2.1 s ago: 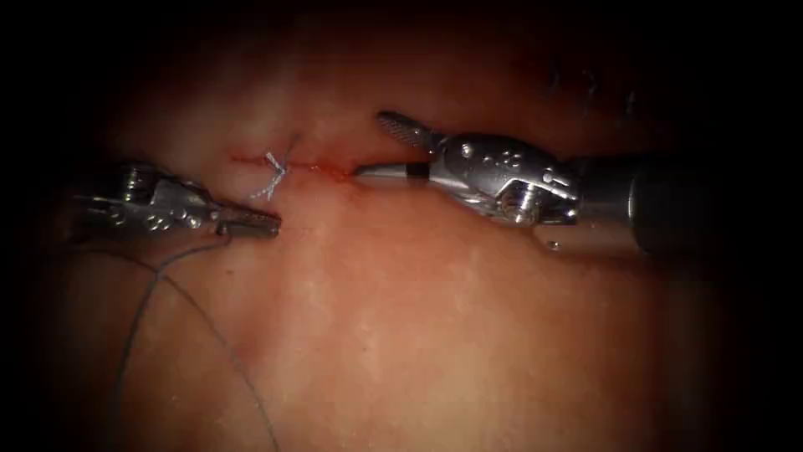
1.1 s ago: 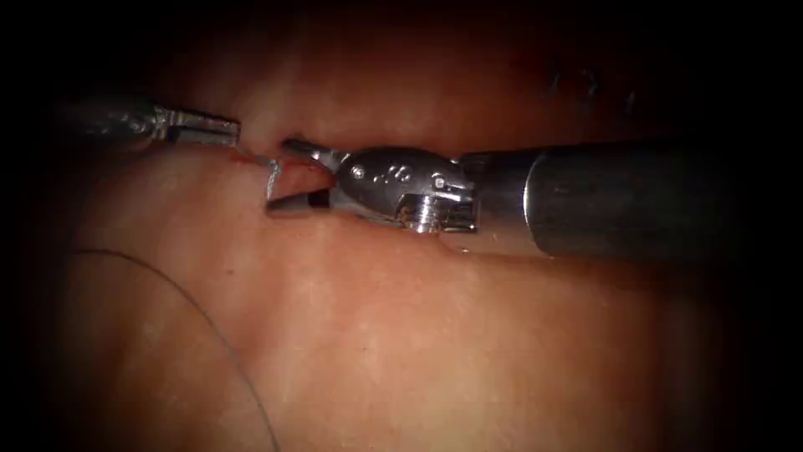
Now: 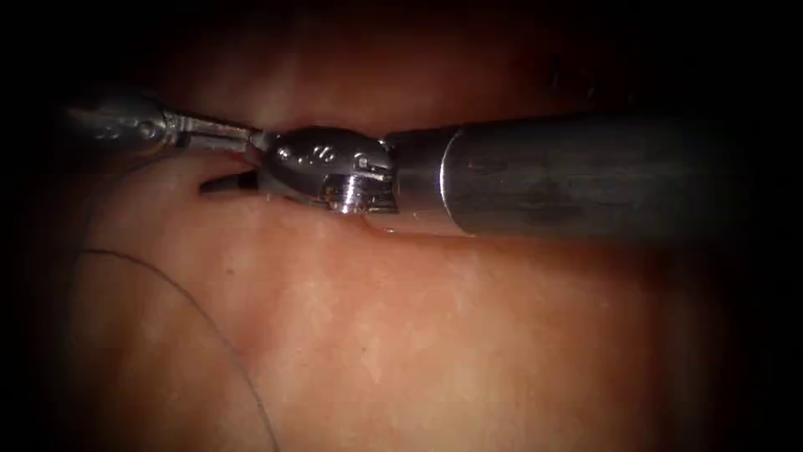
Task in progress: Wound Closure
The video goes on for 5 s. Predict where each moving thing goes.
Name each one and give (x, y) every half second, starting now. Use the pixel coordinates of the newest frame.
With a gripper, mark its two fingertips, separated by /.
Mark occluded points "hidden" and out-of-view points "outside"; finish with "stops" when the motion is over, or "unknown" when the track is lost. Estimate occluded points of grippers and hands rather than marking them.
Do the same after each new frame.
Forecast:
blue-grey suture thread: (164, 276) (164, 276) (163, 276) (162, 276) (161, 275) (161, 275) (161, 275) (161, 275) (161, 275) (178, 291) (257, 276)
left gripper: (248, 133)/(245, 149) (251, 132)/(247, 149) (252, 132)/(248, 149) (231, 120)/(228, 139) (196, 104)/(194, 120) (186, 102)/(184, 117) (209, 116)/(206, 132) (215, 120)/(212, 137) (186, 103)/(184, 119) outside outside
right gripper: (221, 127)/(199, 187) (216, 126)/(194, 183) (188, 131)/(183, 151) (204, 128)/(192, 170) (238, 115)/(220, 186) (224, 107)/(205, 175) (195, 106)/(176, 169) (194, 104)/(173, 167) (207, 96)/(187, 164) (266, 80)/(244, 153) (282, 77)/(259, 151)

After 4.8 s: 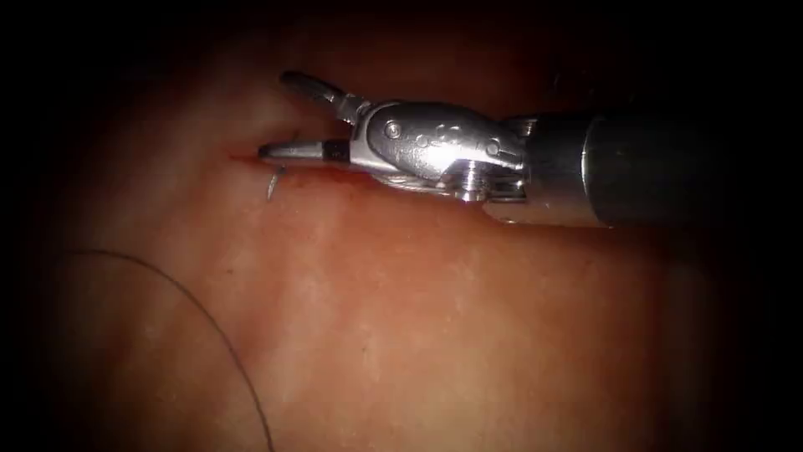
curved suture needle: hidden hidden hidden hidden hidden hidden hidden (148, 392) (208, 344) (261, 309) (258, 311)
blue-grey suture thread: (182, 295) (370, 249) (374, 252) (405, 252) (437, 251) (434, 253) (459, 246) (481, 211) (514, 169) (527, 166) (522, 175)
left gripper: outside (199, 124)/(196, 129) (141, 98)/(138, 104) (182, 163)/(170, 217) (223, 227)/(202, 329) (233, 280)/(224, 318) (330, 290)/(327, 304) (462, 226)/(458, 241) (537, 127)/(533, 141) (556, 60)/(547, 129) (445, 54)/(443, 159)
right gripper: (280, 77)/(258, 151) (285, 77)/(261, 151) (290, 82)/(267, 156) (432, 110)/(415, 179) (575, 139)/(563, 202) (626, 76)/(606, 137) (580, 32)/(554, 102) (573, 19)/(544, 86) (597, 18)/(570, 77) (597, 18)/(571, 75) (585, 18)/(557, 78)

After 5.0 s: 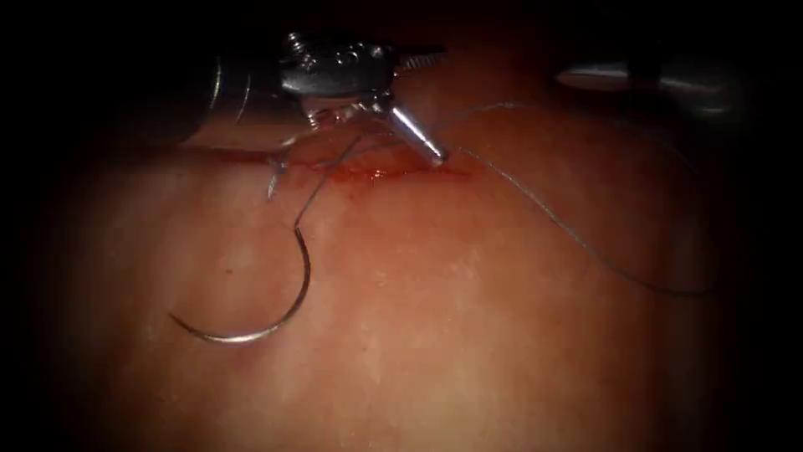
curved suture needle: (258, 311) (258, 311) (258, 311) (258, 311) (266, 264) (301, 213) (330, 186) (337, 184) (340, 185) (359, 186) (367, 193)
blue-grey suture thread: (522, 175) (522, 176) (522, 177) (522, 177) (524, 154) (527, 119) (531, 94) (537, 86) (542, 83) (544, 75) (534, 73)
left gripper: (445, 54)/(443, 159) (300, 144)/(284, 255) (244, 232)/(222, 348) (240, 291)/(224, 368) (241, 278)/(236, 307) (267, 239)/(264, 258) (291, 214)/(287, 235) (299, 209)/(295, 232) (300, 208)/(297, 231) (306, 196)/(295, 272) (316, 166)/(302, 290)
right gripper: (585, 18)/(557, 78) (547, 28)/(517, 95) (527, 37)/(496, 106) (519, 42)/(489, 110) (524, 38)/(488, 104) (472, 65)/(442, 125) (416, 91)/(393, 144) (394, 104)/(376, 149) (376, 131)/(368, 159) (378, 144)/(377, 162) (385, 146)/(385, 164)

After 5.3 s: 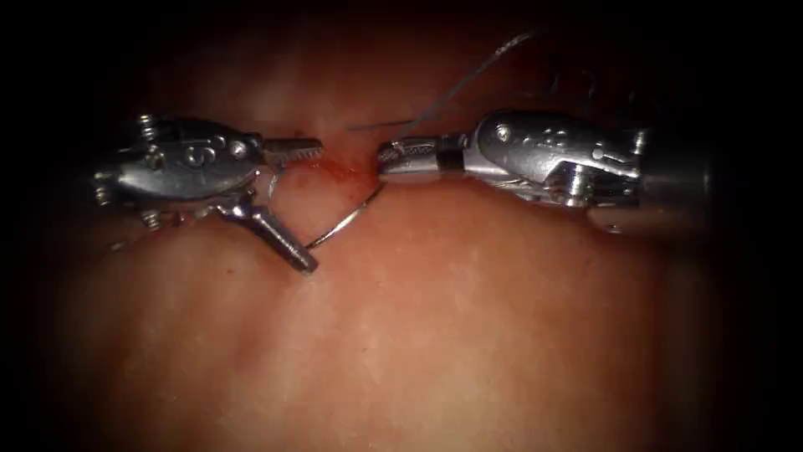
curved suture needle: (358, 201) (349, 201) (333, 200) (333, 201) (333, 178) (335, 168) (336, 167) (335, 166) (349, 156) (363, 146) (375, 135)
blue-grey suture thread: (527, 75) (533, 84) (533, 88) (536, 87) (507, 68) (493, 59) (489, 58) (489, 58) (487, 59) stops
left gripper: (321, 147)/(312, 267) (315, 138)/(325, 230) (334, 178)/(339, 239) (349, 196)/(346, 211) (343, 169)/(339, 185) (346, 161)/(342, 177) (354, 166)/(351, 181) (354, 166)/(351, 181) (346, 137)/(349, 189) (338, 108)/(347, 196) (332, 93)/(345, 205)
right gripper: (379, 149)/(378, 169) (364, 151)/(369, 176) (351, 151)/(356, 176) (344, 159)/(349, 188) (354, 107)/(335, 174) (366, 76)/(333, 155) (380, 59)/(339, 133) (379, 58)/(333, 131) (379, 61)/(346, 115) (379, 64)/(360, 100) (377, 62)/(372, 86)

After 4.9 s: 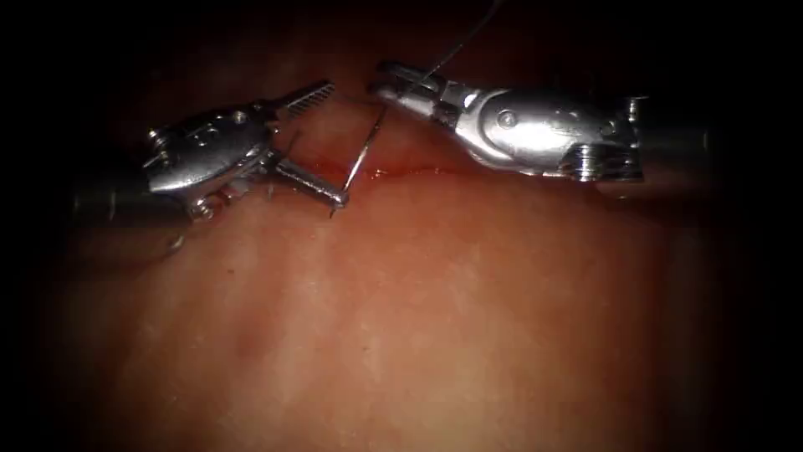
curved suture needle: (374, 138) (386, 120) (387, 109) (371, 108) (358, 114) (356, 126) (355, 133) (368, 119) (365, 107) (362, 101) (359, 100)
blue-grey suture thread: (483, 60) (469, 66) (451, 71) (436, 72) (425, 73) (428, 73) (432, 75) (445, 71) (430, 70) (417, 77) (402, 87)
left gripper: (333, 87)/(345, 202) (347, 140)/(356, 229) (368, 193)/(373, 263) (377, 215)/(382, 281) (373, 216)/(378, 281) (367, 212)/(370, 275) (360, 203)/(364, 264) (360, 209)/(364, 267) stops
right gripper: (379, 67)/(370, 89) (375, 54)/(375, 78) (366, 51)/(367, 71) (350, 51)/(351, 67) (338, 54)/(340, 69) (334, 69)/(337, 86) (333, 89)/(334, 105) (345, 73)/(347, 90) (346, 60)/(348, 79) (349, 48)/(348, 66) (350, 35)/(348, 48)

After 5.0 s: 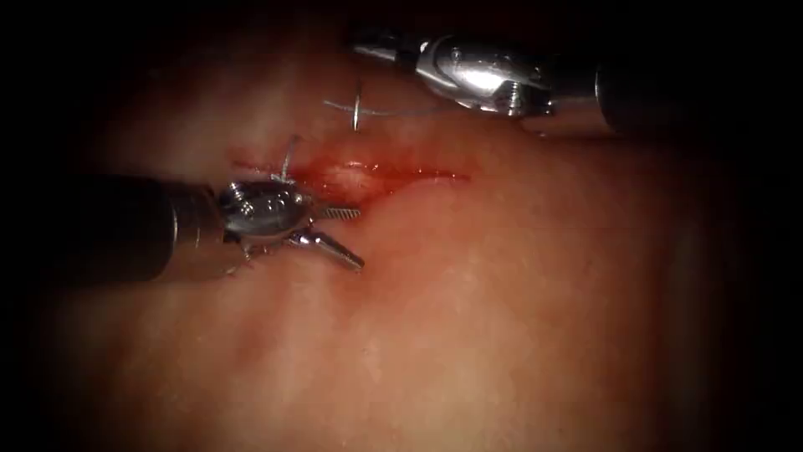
curved suture needle: (359, 100) (358, 103) (355, 114) (354, 127) (353, 149) (350, 177) (345, 187) (346, 170) (346, 158) (348, 153) (350, 152)
blue-grey suture thread: (401, 88) (399, 88) (398, 90) (396, 92) (394, 87) (388, 73) (357, 84) (368, 80) (375, 79) stops
right gripper: (350, 34)/(348, 46) (345, 30)/(341, 43) (343, 41)/(339, 53) (340, 52)/(335, 66) (335, 74)/(330, 90) (327, 109)/(319, 129) (317, 118)/(299, 159) (311, 102)/(298, 154) (307, 88)/(298, 132) (309, 83)/(306, 103) (314, 80)/(311, 97)

